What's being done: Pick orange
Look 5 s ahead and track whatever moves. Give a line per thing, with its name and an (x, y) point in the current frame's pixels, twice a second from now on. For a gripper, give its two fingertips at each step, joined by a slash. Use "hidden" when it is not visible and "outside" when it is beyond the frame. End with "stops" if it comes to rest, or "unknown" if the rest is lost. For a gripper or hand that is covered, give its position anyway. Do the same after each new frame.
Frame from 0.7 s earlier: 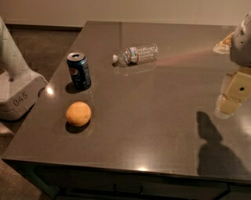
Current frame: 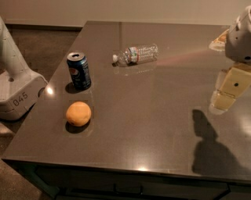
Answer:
orange: (78, 114) (78, 114) (78, 114) (78, 114) (78, 114) (78, 114) (78, 114) (78, 114) (78, 114) (78, 112) (81, 109)
robot gripper: (215, 111)/(211, 46) (185, 112)/(181, 49) (155, 113)/(152, 51) (131, 122)/(126, 62) (116, 128)/(111, 70) (105, 131)/(101, 74) (96, 135)/(93, 79) (90, 137)/(86, 85) (85, 134)/(82, 90) (82, 125)/(80, 100) (84, 121)/(83, 96)

